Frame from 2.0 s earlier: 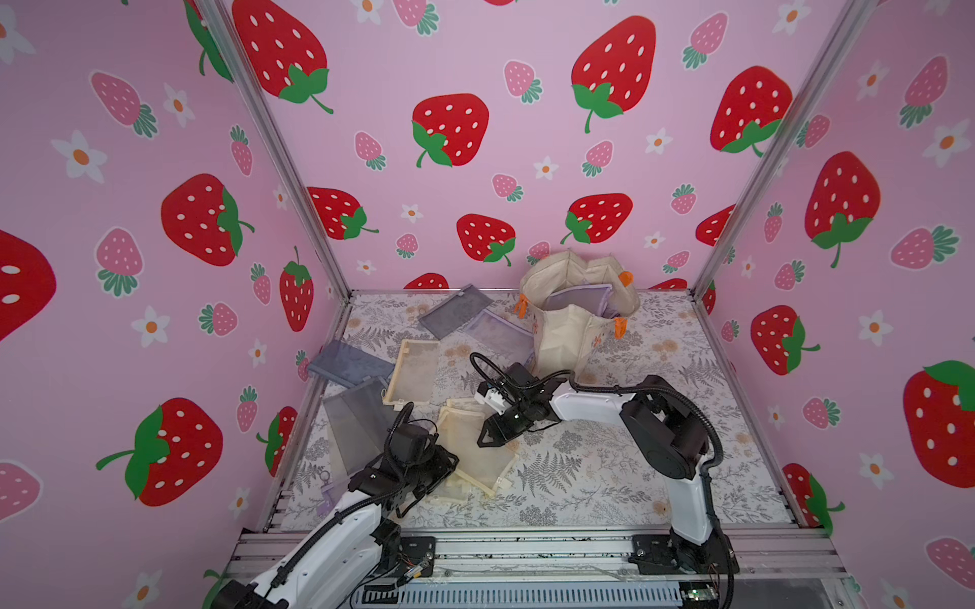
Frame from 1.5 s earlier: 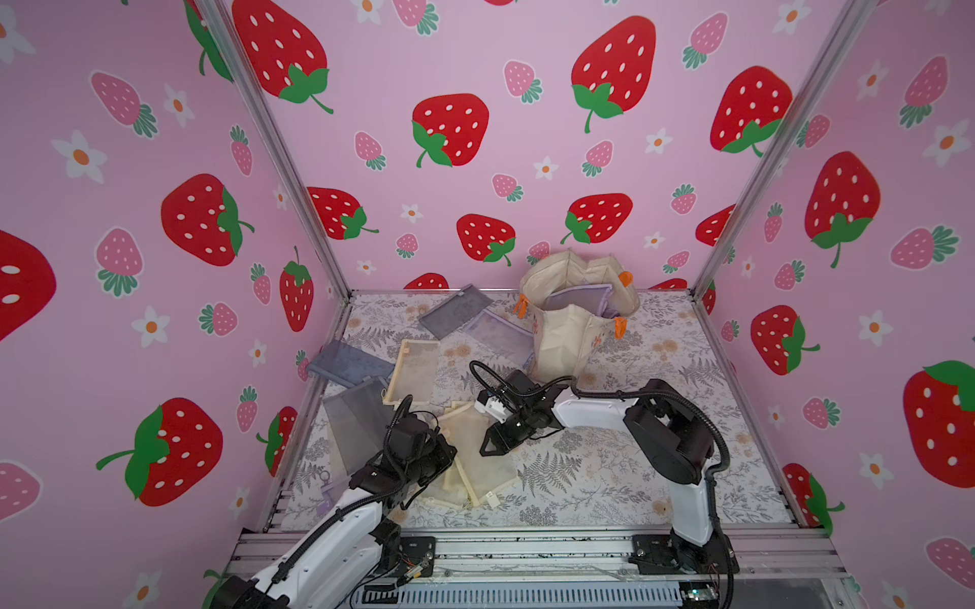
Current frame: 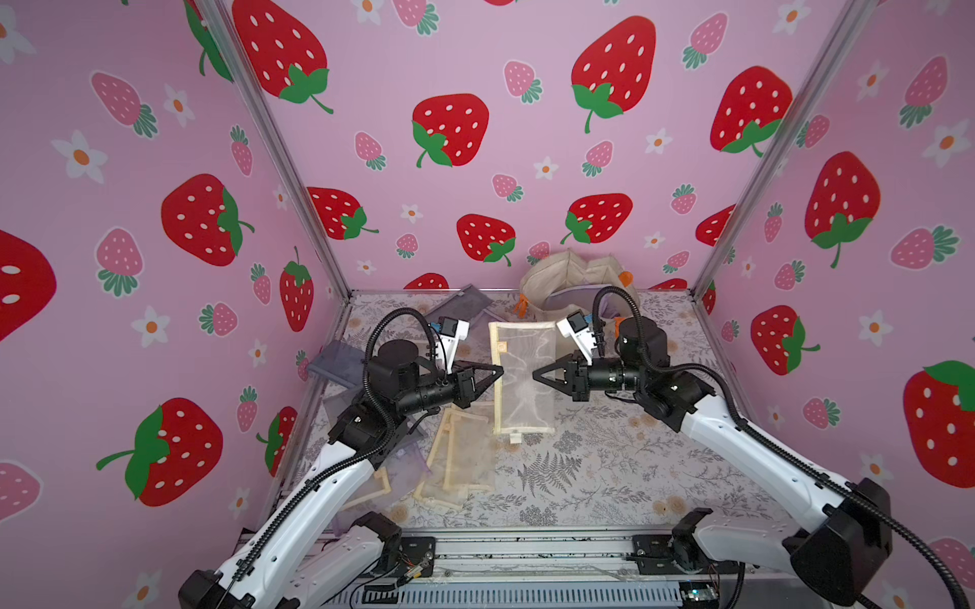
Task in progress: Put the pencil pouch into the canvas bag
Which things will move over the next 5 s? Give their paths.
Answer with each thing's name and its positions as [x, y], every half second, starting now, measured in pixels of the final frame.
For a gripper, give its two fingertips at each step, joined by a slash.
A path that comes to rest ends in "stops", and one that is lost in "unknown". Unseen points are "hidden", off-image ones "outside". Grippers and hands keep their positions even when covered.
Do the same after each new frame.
cream mesh pouch: [524, 379] [581, 276] [599, 255] [589, 285] [585, 298] [577, 304] stops
cream mesh pouch: [468, 451] [468, 451] [468, 451] [468, 451] [468, 451] [468, 451] [468, 451] [469, 450] [468, 448] [477, 447] [490, 445]
cream mesh pouch: [456, 452] [456, 452] [456, 452] [456, 452] [456, 452] [456, 452] [456, 452] [456, 452] [459, 452] [473, 450] [489, 448]
robot's left gripper: [502, 370]/[502, 370] [469, 371]/[493, 373] [463, 374]/[487, 375] [466, 375]/[490, 377] [466, 376]/[489, 378] [462, 377]/[486, 378] [434, 420]/[458, 412] [431, 445]/[453, 434] [435, 450]/[455, 437] [451, 450]/[467, 438] [463, 451]/[473, 444]
robot's right gripper: [534, 375]/[534, 374] [593, 275]/[594, 275] [601, 247]/[602, 248] [587, 290]/[588, 291] [585, 292]/[595, 295] [594, 269]/[610, 272] [552, 358]/[577, 347] [503, 448]/[524, 439] [477, 445]/[494, 438] [480, 444]/[492, 439] [488, 437]/[505, 430]

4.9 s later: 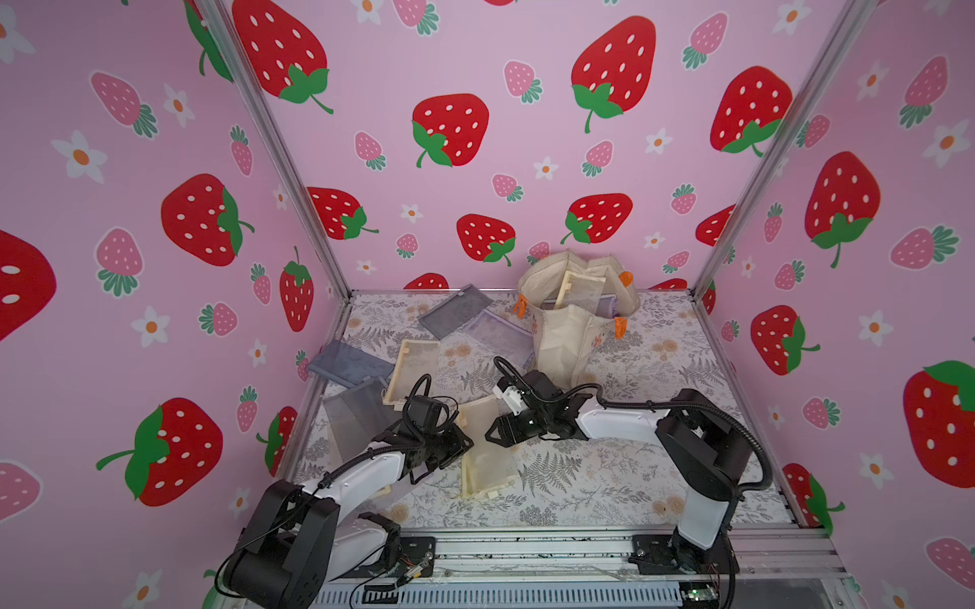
cream mesh pouch: [489, 445] [494, 445] [493, 445] [492, 446] [495, 446] [495, 444] [502, 432] [510, 403] [558, 301] [585, 256] [582, 287]
robot's left gripper: [462, 452]/[473, 443] [466, 448]/[473, 443] [467, 448]/[473, 444] [468, 448]/[473, 444] [471, 446]/[473, 444] [472, 446]/[473, 445] [474, 445]/[474, 445] [458, 432]/[475, 424] [458, 414]/[479, 408] [461, 410]/[482, 404] [463, 405]/[483, 400]
robot's right gripper: [486, 438]/[501, 433] [493, 438]/[511, 431] [499, 433]/[522, 427] [493, 433]/[511, 430] [499, 441]/[518, 438] [494, 441]/[508, 438] [505, 436]/[506, 436] [520, 403]/[522, 402] [575, 276]/[576, 276] [597, 246]/[599, 246] [585, 299]/[586, 299]

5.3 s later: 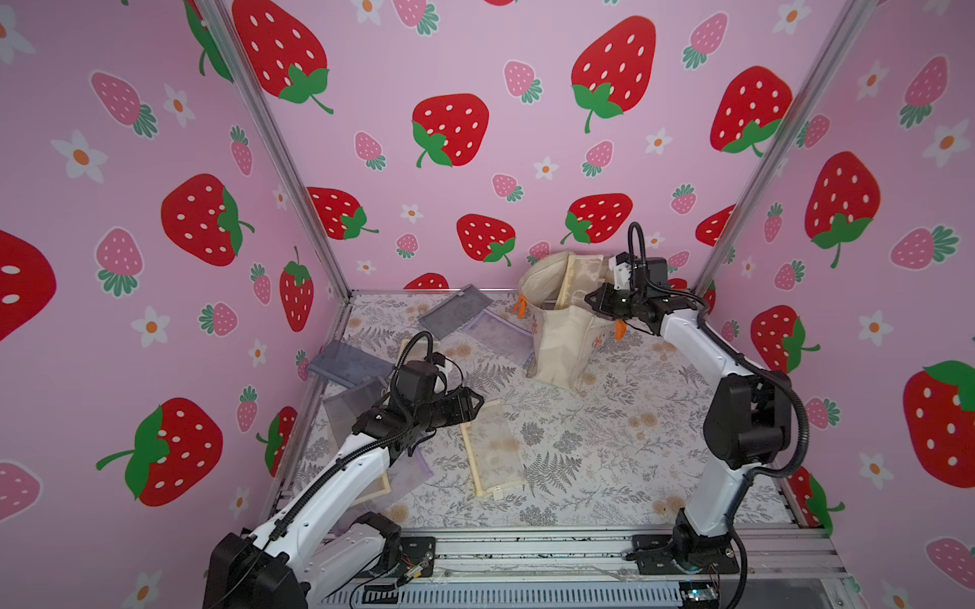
cream mesh pouch: [494, 449] [494, 449] [494, 449] [494, 449] [494, 449] [494, 442] [497, 425] [499, 407] [515, 388] [534, 369] [582, 283]
robot's left gripper: [463, 405]/[483, 400] [463, 405]/[483, 400] [455, 423]/[477, 417] [455, 455]/[475, 447] [462, 453]/[475, 447] [471, 446]/[477, 443] [472, 438]/[473, 438] [476, 402]/[477, 402] [490, 394]/[490, 394] [479, 392]/[495, 391] [463, 396]/[489, 393]
robot's right gripper: [585, 298]/[587, 298] [590, 271]/[609, 274] [555, 322]/[583, 313] [528, 442]/[553, 432] [501, 434]/[522, 428] [489, 434]/[507, 430] [497, 438]/[518, 432] [514, 406]/[534, 401] [510, 396]/[522, 389] [525, 378]/[526, 378] [595, 260]/[596, 260]

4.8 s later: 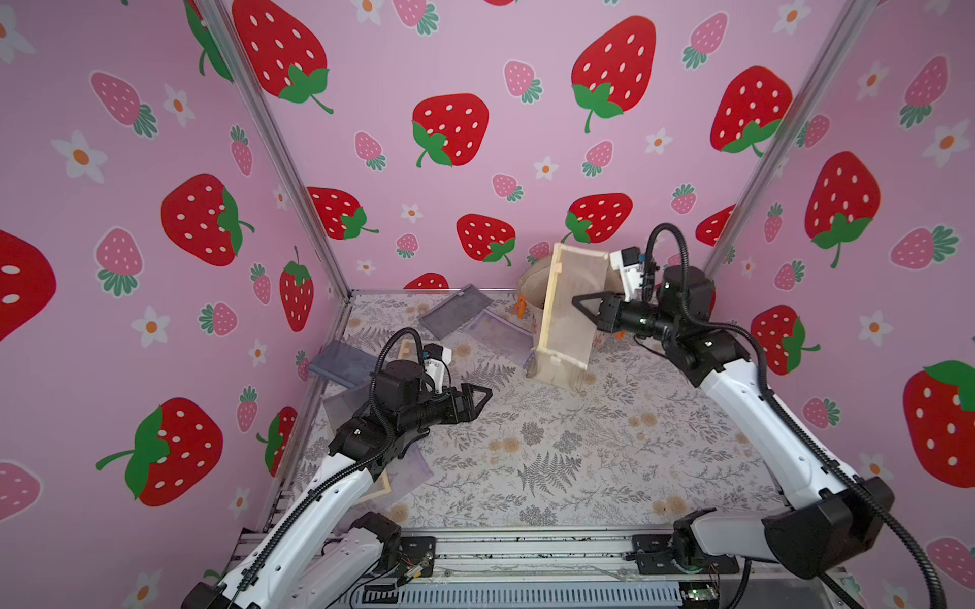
cream mesh pouch: [574, 306] [594, 250] [582, 286] [581, 296] stops
grey mesh pouch: [390, 437] [390, 437] [390, 437] [390, 437] [390, 437] [390, 437] [399, 428] [454, 400] [489, 405] stops
grey mesh pouch: [361, 425] [361, 425] [361, 425] [361, 425] [361, 425] [361, 425] [363, 426] [417, 419] [449, 419] stops
cream mesh pouch: [413, 373] [413, 373] [413, 373] [413, 373] [413, 373] [413, 373] [416, 373] [452, 370] [484, 358] stops
purple mesh pouch: [381, 486] [381, 486] [381, 486] [381, 486] [381, 486] [381, 486] [381, 486] [422, 473] [446, 475] stops
cream mesh pouch: [358, 464] [358, 464] [358, 464] [358, 464] [358, 464] [358, 464] [358, 464] [399, 448] [430, 446] stops
robot's left gripper: [465, 395]/[491, 393] [463, 397]/[489, 394] [463, 397]/[489, 394] [464, 395]/[490, 392] [455, 399]/[483, 394] [365, 422]/[393, 398] [370, 431]/[388, 413] [436, 415]/[446, 409] [463, 417]/[477, 412] [432, 396]/[450, 385] [446, 419]/[460, 407]
robot's right gripper: [573, 301]/[574, 301] [595, 240]/[596, 240] [583, 283]/[584, 284] [582, 292]/[588, 295] [594, 276]/[618, 279] [542, 339]/[573, 322] [507, 387]/[533, 363] [528, 390]/[555, 372] [531, 395]/[559, 380] [528, 400]/[557, 385] [509, 420]/[536, 406]

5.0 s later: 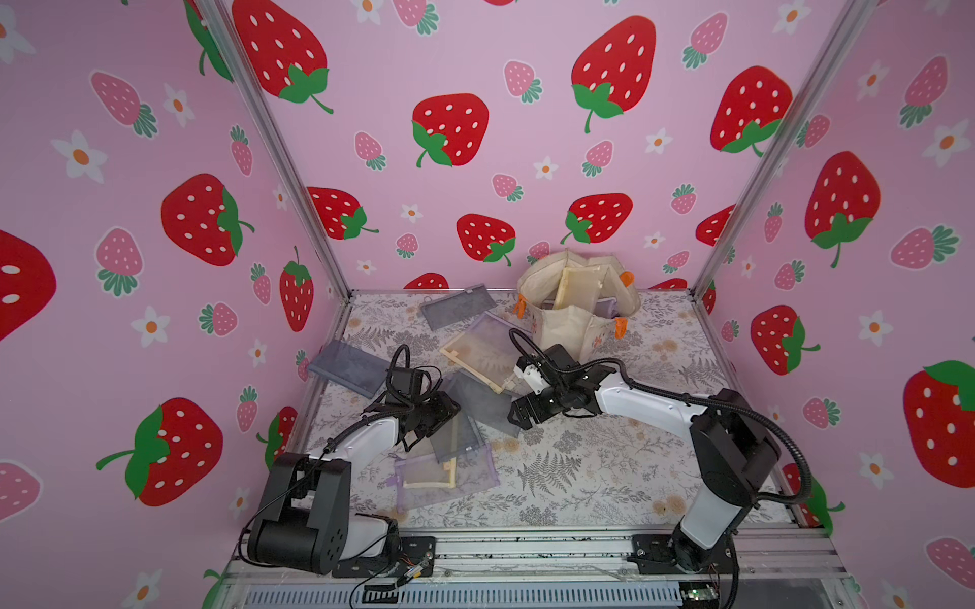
grey mesh pouch: [484, 403] [480, 399] [474, 395] [469, 393] [497, 394] [521, 403] [521, 400] [554, 333] [586, 266] [587, 275] [580, 303]
robot's left gripper: [446, 419]/[460, 407] [450, 402]/[459, 392] [454, 396]/[454, 396] [447, 379]/[447, 379] [477, 380]/[477, 380] [503, 386]/[503, 386] [503, 381]/[503, 381] [483, 371]/[500, 377] [472, 377]/[492, 382] stops
robot's right gripper: [509, 420]/[536, 406] [496, 426]/[518, 414] [493, 435]/[512, 423] [501, 416]/[525, 402] [533, 371]/[551, 367] [526, 375]/[534, 370] [530, 376]/[531, 375] [566, 334]/[566, 334] [609, 242]/[611, 243] [594, 272]/[596, 272] [587, 298]/[589, 299]

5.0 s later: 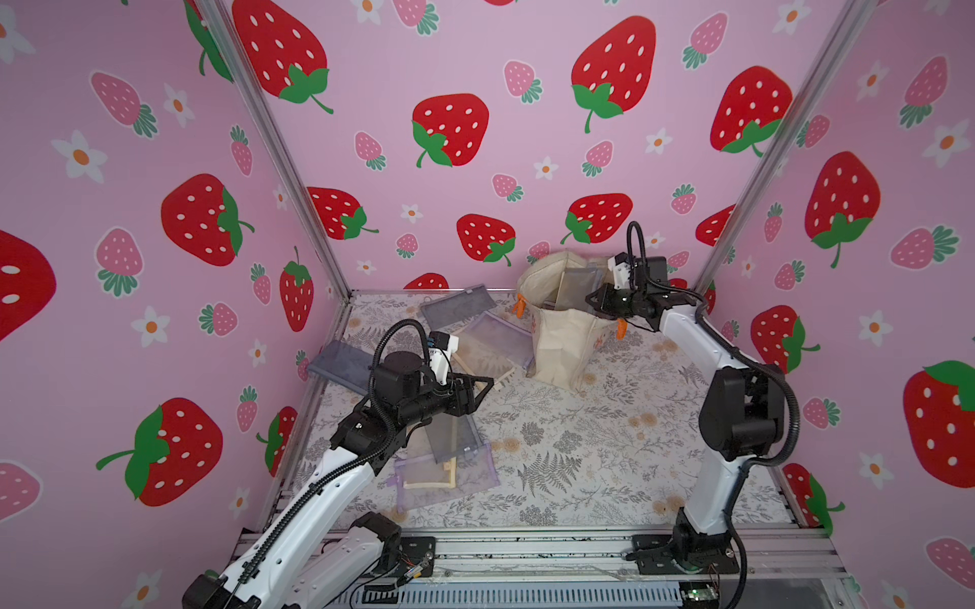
grey mesh pouch: [449, 419] [449, 419] [449, 419] [450, 417] [451, 414] [443, 398] [436, 382] [463, 362] [507, 350] [535, 347] [539, 350]
robot's left gripper: [473, 378]/[493, 382] [443, 392]/[466, 387] [420, 427]/[441, 414] [427, 442]/[444, 428] [438, 432]/[446, 423] [442, 420]/[445, 416] [441, 407]/[441, 407] [444, 367]/[445, 367] [507, 362]/[507, 363] [519, 362]/[519, 362] [505, 363]/[515, 366]
robot's right gripper: [587, 298]/[589, 299] [598, 284]/[625, 286] [517, 373]/[542, 358] [484, 408]/[507, 401] [470, 410]/[486, 407] [464, 416]/[477, 413] [465, 411]/[480, 408] [497, 360]/[515, 356] [529, 351]/[541, 351] [539, 346]/[542, 345] [551, 346]/[552, 346]

